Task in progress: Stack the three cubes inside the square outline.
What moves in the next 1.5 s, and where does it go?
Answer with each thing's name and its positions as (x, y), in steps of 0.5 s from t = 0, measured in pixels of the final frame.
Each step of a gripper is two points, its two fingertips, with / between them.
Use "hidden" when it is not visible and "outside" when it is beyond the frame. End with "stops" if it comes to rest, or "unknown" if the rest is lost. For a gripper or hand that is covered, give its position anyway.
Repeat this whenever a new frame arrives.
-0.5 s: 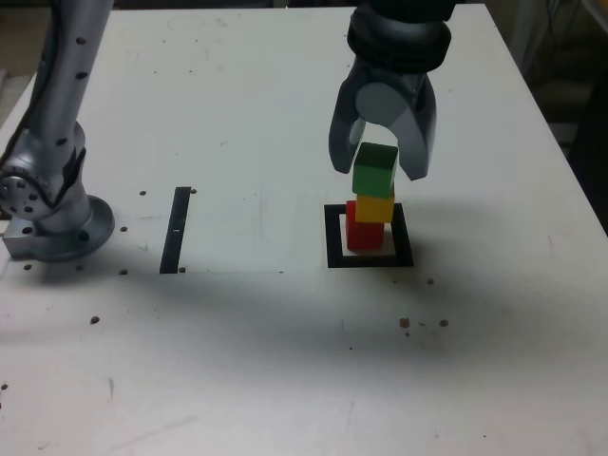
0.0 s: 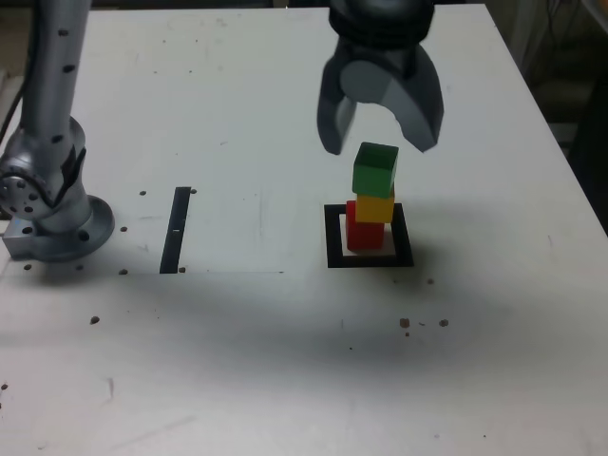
gripper: (437, 167)/(347, 143) (366, 149)/(279, 124) (285, 159)/(201, 135) (237, 185)/(153, 165)

